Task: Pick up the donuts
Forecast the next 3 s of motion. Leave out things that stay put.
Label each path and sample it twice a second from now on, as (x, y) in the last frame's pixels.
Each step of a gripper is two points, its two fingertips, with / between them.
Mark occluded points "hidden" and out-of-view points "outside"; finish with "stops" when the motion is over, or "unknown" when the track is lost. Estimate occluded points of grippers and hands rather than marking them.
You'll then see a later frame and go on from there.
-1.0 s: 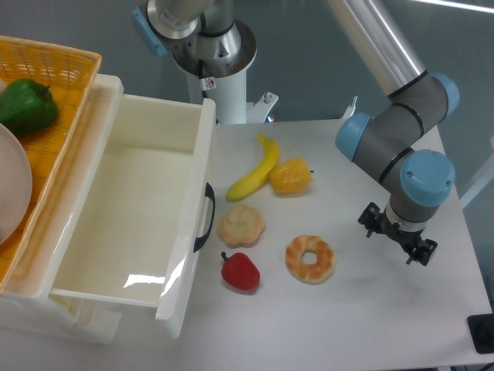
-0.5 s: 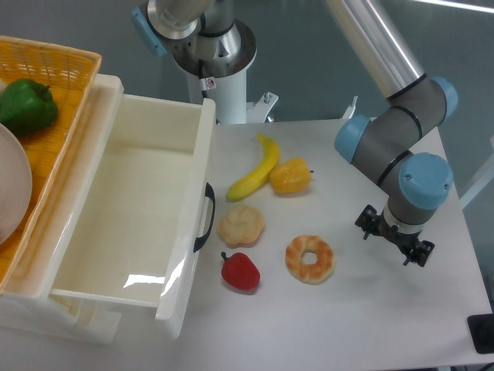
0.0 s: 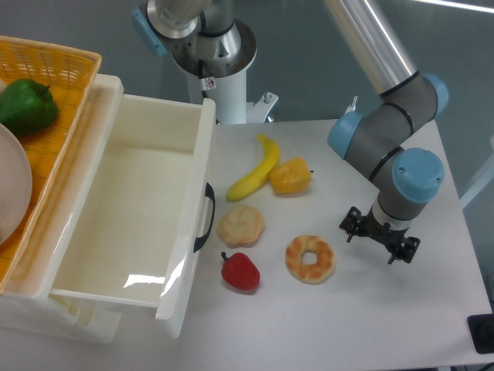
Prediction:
glazed ring donut: (310, 259) (310, 259) (310, 259) (310, 259) (317, 261) (335, 261) (383, 250)
gripper: (388, 259)/(351, 238) (379, 259)/(339, 250) (356, 265)/(317, 258) (349, 264)/(313, 257) (335, 262)/(329, 261) (351, 263)/(351, 263) (401, 250)/(401, 250)

